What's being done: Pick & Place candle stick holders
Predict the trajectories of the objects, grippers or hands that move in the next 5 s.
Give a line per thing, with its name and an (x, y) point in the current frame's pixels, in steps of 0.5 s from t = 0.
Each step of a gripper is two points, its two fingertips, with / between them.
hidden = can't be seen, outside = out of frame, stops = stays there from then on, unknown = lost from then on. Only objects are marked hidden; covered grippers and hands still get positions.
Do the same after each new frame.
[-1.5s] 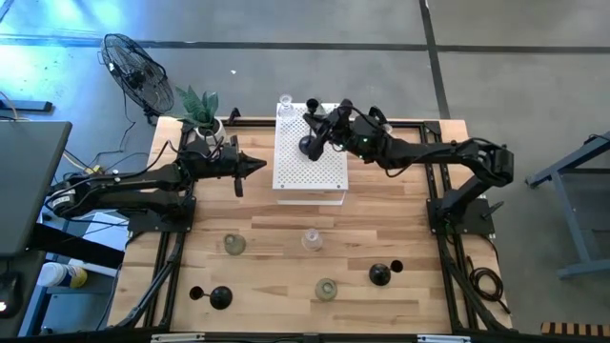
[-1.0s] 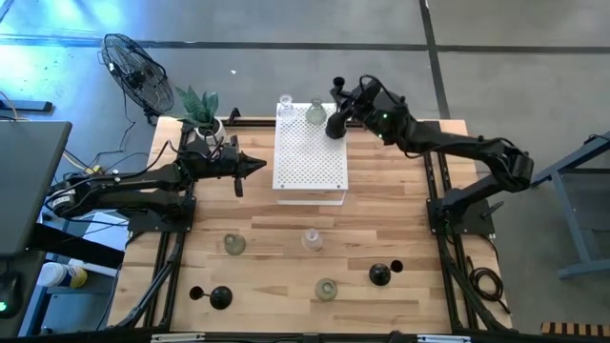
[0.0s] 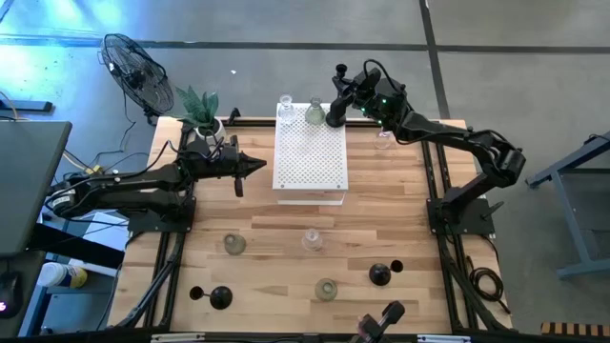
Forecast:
robot's left gripper: (266, 163)/(266, 163) (266, 163)/(266, 163) (266, 163)/(266, 163) (266, 163)/(266, 163) (266, 163)/(266, 163) (266, 163)/(266, 163) (266, 164)/(266, 164) (266, 164)/(266, 164) (267, 168)/(267, 168) (266, 190)/(266, 190) (260, 210)/(260, 216)
robot's right gripper: (334, 78)/(334, 78) (333, 78)/(333, 78) (332, 78)/(332, 77) (332, 77)/(333, 77) (330, 77)/(331, 76) (331, 80)/(339, 75) (348, 91)/(357, 84) (358, 113)/(358, 113) (337, 172)/(337, 172) (335, 186)/(335, 185) (335, 189)/(335, 188)

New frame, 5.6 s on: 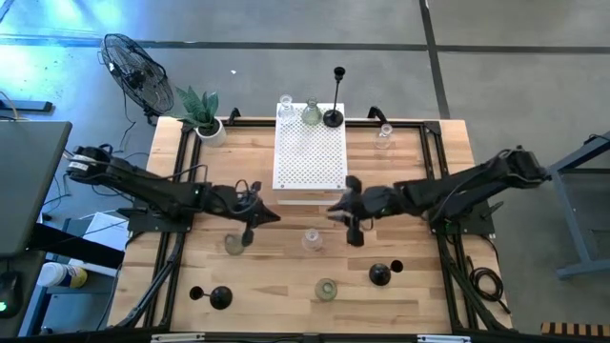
clear glass candle holder: (312, 240) (312, 240) (312, 240) (312, 240) (308, 243) (301, 198) (293, 154) (289, 127) (288, 129) stops
robot's left gripper: (280, 219)/(280, 220) (277, 208)/(277, 208) stops
robot's right gripper: (326, 218)/(326, 213) (315, 246)/(314, 226) (310, 245)/(309, 225) (308, 243)/(307, 232) (305, 245)/(303, 234) (288, 172)/(291, 160) (282, 132)/(286, 122) (282, 125)/(286, 115) (281, 129)/(284, 119) (278, 128)/(282, 114) (293, 122)/(298, 110)

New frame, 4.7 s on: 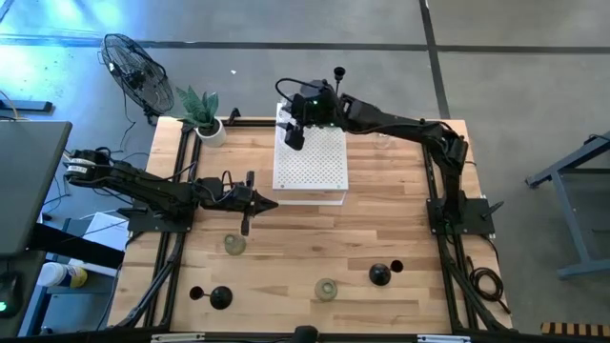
robot's left gripper: (278, 206)/(278, 206) (278, 206)/(278, 206) (278, 206)/(278, 206) (278, 206)/(278, 206) (278, 206)/(278, 206) (287, 181)/(287, 181) (299, 150)/(299, 151) (297, 141)/(297, 141) (293, 136)/(293, 136) (301, 160)/(302, 161) (261, 215)/(261, 216)
robot's right gripper: (277, 123)/(282, 110) (300, 137)/(301, 135) (296, 143)/(296, 143) (294, 139)/(294, 139) (295, 134)/(295, 134) (306, 139)/(306, 139) (326, 151)/(326, 151) (341, 154)/(341, 154) (341, 154)/(341, 154) (341, 155)/(341, 155) (339, 159)/(339, 159)

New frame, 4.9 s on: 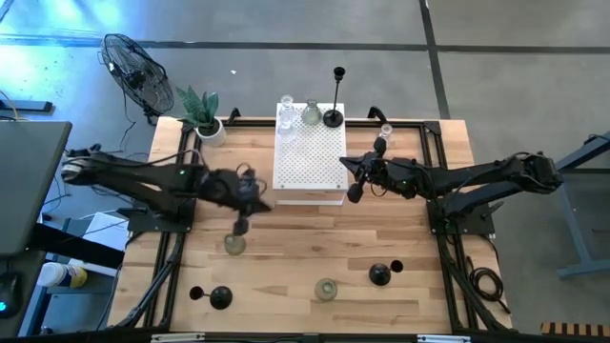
green glass candle holder: (234, 244) (234, 244) (234, 244) (238, 242) (255, 232) (272, 222) (297, 184) (313, 142) (312, 132) stops
robot's left gripper: (272, 209)/(272, 209) (235, 230)/(237, 241) (227, 224)/(231, 246) (232, 228)/(236, 247) (232, 233)/(234, 245) (249, 236)/(249, 248) (287, 167)/(289, 180) (310, 131)/(313, 141) (305, 118)/(309, 128) stops

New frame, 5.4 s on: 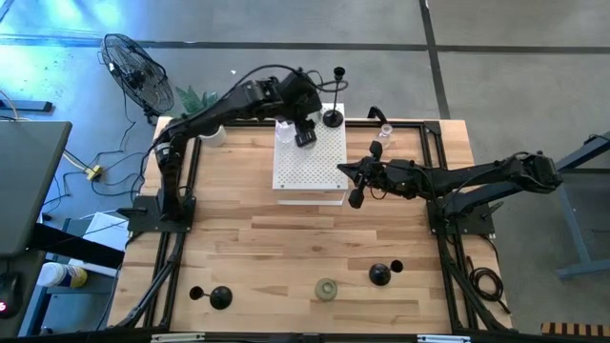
robot's left gripper: (309, 112)/(313, 124) (302, 156)/(302, 157) (298, 142)/(298, 142) (301, 135)/(301, 135) (305, 143)/(305, 143) (307, 173)/(307, 173) (272, 196)/(272, 196) (228, 235)/(228, 235) (198, 263)/(198, 263) (197, 283)/(197, 286) (205, 282)/(202, 295)

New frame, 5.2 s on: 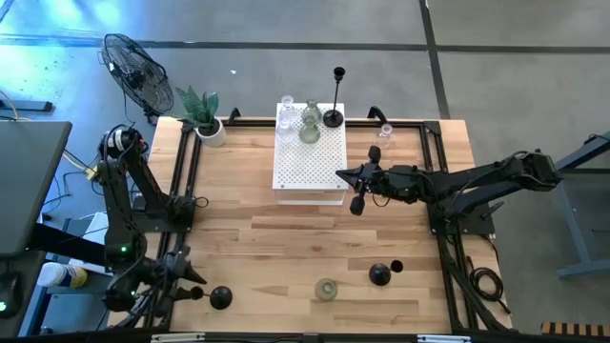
black candlestick holder: (213, 296) (213, 295) (213, 295) (235, 278) (287, 231) (306, 214) stops
robot's left gripper: (206, 284)/(202, 297) (211, 284)/(208, 297) (216, 292)/(213, 301) (237, 273)/(236, 276) (296, 224)/(296, 225) (314, 201)/(314, 203) (313, 202)/(312, 212) (282, 199)/(281, 209) (261, 191)/(261, 192) stops
robot's right gripper: (335, 172)/(335, 172) (335, 172)/(335, 172) (335, 172)/(335, 172) (335, 172)/(335, 172) (335, 174)/(335, 174) (335, 175)/(335, 175) (335, 175)/(335, 175) (335, 179)/(335, 179) (317, 206)/(320, 195) (307, 209)/(310, 195) (300, 208)/(302, 196)

